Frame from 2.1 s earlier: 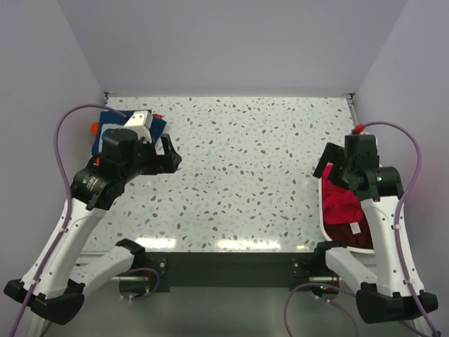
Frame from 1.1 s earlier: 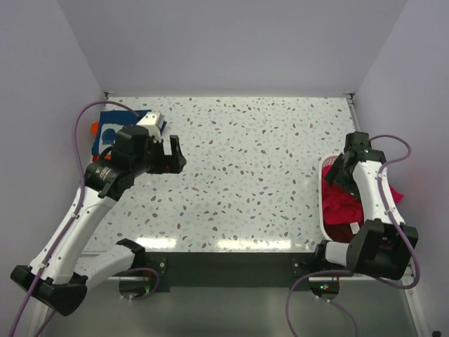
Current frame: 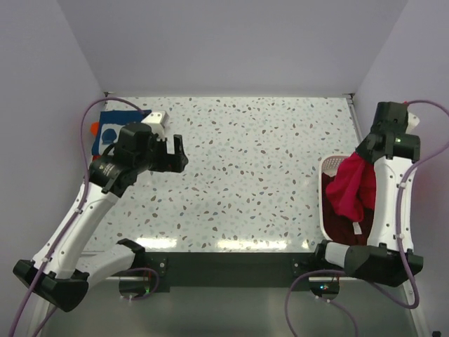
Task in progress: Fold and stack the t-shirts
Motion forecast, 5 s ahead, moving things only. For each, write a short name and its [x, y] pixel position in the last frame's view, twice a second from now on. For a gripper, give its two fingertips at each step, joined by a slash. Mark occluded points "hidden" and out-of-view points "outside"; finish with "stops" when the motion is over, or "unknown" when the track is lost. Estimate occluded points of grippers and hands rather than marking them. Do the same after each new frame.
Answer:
bright red t-shirt: [355, 186] [362, 141] [315, 95] [233, 126] [229, 157] [228, 164] [228, 164] [228, 164] [228, 164] [226, 166] [214, 166]
robot's left gripper: [162, 157]/[187, 160] [160, 156]/[185, 159] [160, 157]/[185, 158] [160, 157]/[184, 158] [180, 176]/[203, 180] [223, 180]/[241, 189] [241, 179]/[254, 187] [239, 182]/[247, 187] [239, 182]/[239, 182] [216, 159]/[216, 159] [172, 142]/[172, 142]
robot's right gripper: [367, 157]/[367, 157] [378, 91]/[378, 91] [322, 32]/[322, 32] [249, 74]/[258, 78] [264, 170]/[288, 176] [284, 177]/[305, 188] [289, 178]/[310, 190] [290, 180]/[310, 192] [287, 180]/[307, 192] [281, 168]/[297, 178] [277, 165]/[293, 174]

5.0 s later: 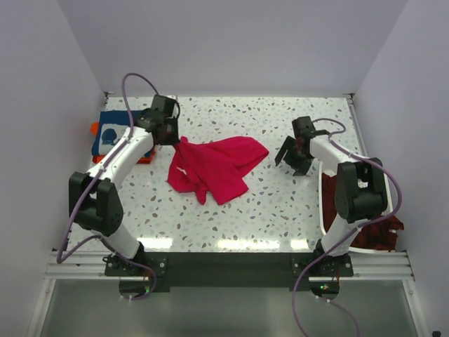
bright red t-shirt: [214, 166] [208, 165] [208, 165] [208, 165] [208, 163] [208, 165] [208, 165] [208, 165] [208, 165] [203, 163] [197, 161]
robot's left gripper: [175, 142]/[175, 142] [174, 146]/[191, 147] [200, 197]/[210, 198] [209, 194]/[209, 194] [198, 189]/[212, 195] [187, 201]/[199, 202] [201, 195]/[206, 194] [196, 202]/[203, 201] [199, 202]/[200, 202] [177, 149]/[177, 149] [151, 137]/[151, 137]
robot's right gripper: [278, 165]/[293, 174] [274, 160]/[289, 168] [272, 160]/[287, 167] [271, 164]/[286, 171] [271, 166]/[286, 173] [270, 167]/[286, 173] [271, 170]/[286, 176] [271, 171]/[287, 177] [270, 171]/[286, 177] [253, 160]/[268, 165] [229, 176]/[244, 178]

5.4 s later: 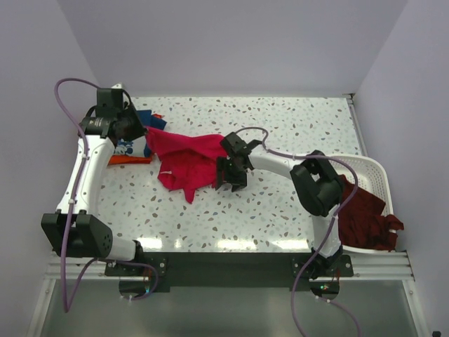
bright red t-shirt: [192, 159] [192, 159] [192, 159] [192, 159] [192, 159] [192, 156] [203, 143] [215, 136] [226, 133] [237, 146] [236, 156]
robot's left gripper: [146, 132]/[146, 132] [145, 134]/[145, 134] [147, 134]/[147, 134] [146, 135]/[146, 135] [146, 136]/[146, 136] [139, 130]/[139, 130] [141, 104]/[141, 104] [131, 55]/[131, 55] [100, 65]/[100, 65] [86, 51]/[86, 51] [171, 59]/[171, 59]
robot's right gripper: [217, 189]/[231, 190] [207, 185]/[220, 187] [212, 181]/[221, 183] [215, 182]/[224, 183] [217, 184]/[225, 184] [242, 184]/[242, 184] [309, 154]/[309, 154] [334, 87]/[334, 87] [369, 81]/[369, 81] [397, 65]/[397, 65] [322, 81]/[322, 81]

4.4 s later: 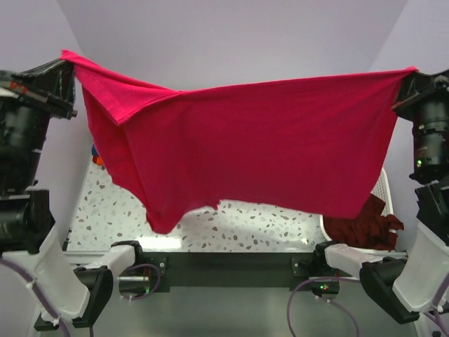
bright red t-shirt: [237, 143] [237, 167] [226, 80] [233, 126] [238, 164] [222, 176] [222, 176] [222, 176] [222, 176] [224, 167] [226, 157]
robot's left gripper: [71, 53]/[71, 53] [166, 61]/[166, 61] [149, 40]/[149, 40] [83, 46]/[83, 46] [146, 47]/[146, 47] [176, 90]/[194, 85] [167, 109]/[188, 107] [162, 164]/[183, 159] [164, 175]/[184, 171] [167, 163]/[186, 158] [173, 144]/[192, 140]
robot's right gripper: [408, 66]/[408, 66] [325, 80]/[325, 80] [331, 68]/[331, 68] [405, 71]/[405, 71] [352, 84]/[352, 84] [289, 107]/[311, 110] [258, 131]/[281, 132] [254, 168]/[276, 170] [254, 176]/[276, 179] [257, 166]/[278, 170] [260, 154]/[281, 158]

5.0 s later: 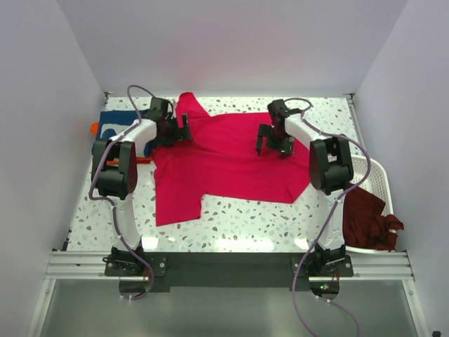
robot's left gripper: [173, 144]/[192, 140] [145, 124]/[169, 117] [142, 197]/[163, 186] [151, 210]/[169, 202] [151, 220]/[166, 212] [155, 223]/[165, 218] [160, 220]/[160, 220] [164, 206]/[164, 206] [164, 207]/[164, 207] [163, 209]/[163, 209] [163, 210]/[163, 210]
robot's right gripper: [260, 154]/[281, 158] [255, 140]/[275, 144] [260, 154]/[282, 159] [262, 167]/[283, 172] [263, 173]/[284, 178] [263, 173]/[284, 178] [267, 176]/[289, 180] [283, 192]/[304, 197] [286, 189]/[303, 192] [284, 189]/[298, 190] [287, 190]/[295, 190]

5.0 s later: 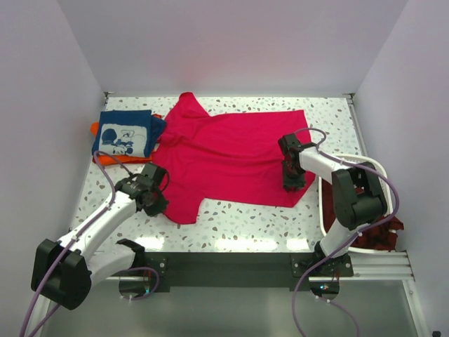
bright red t-shirt: [226, 159] [226, 158] [226, 160] [226, 167] [228, 168] [229, 163] [229, 158] [229, 155] stops
robot's left gripper: [163, 210]/[163, 210] [163, 210]/[163, 210] [160, 207]/[160, 207] [155, 213]/[155, 213] [157, 206]/[157, 206] [167, 172]/[167, 172] [167, 153]/[167, 153] [167, 147]/[167, 147] [169, 141]/[169, 141] [168, 136]/[173, 134] [154, 144]/[175, 138]
robot's right gripper: [288, 190]/[294, 190] [297, 191]/[297, 191] [306, 194]/[306, 194] [311, 202]/[311, 202] [310, 205]/[310, 205] [304, 185]/[304, 185] [304, 171]/[304, 171] [307, 168]/[307, 168] [314, 168]/[314, 168] [313, 164]/[315, 164] [300, 154]/[319, 158]

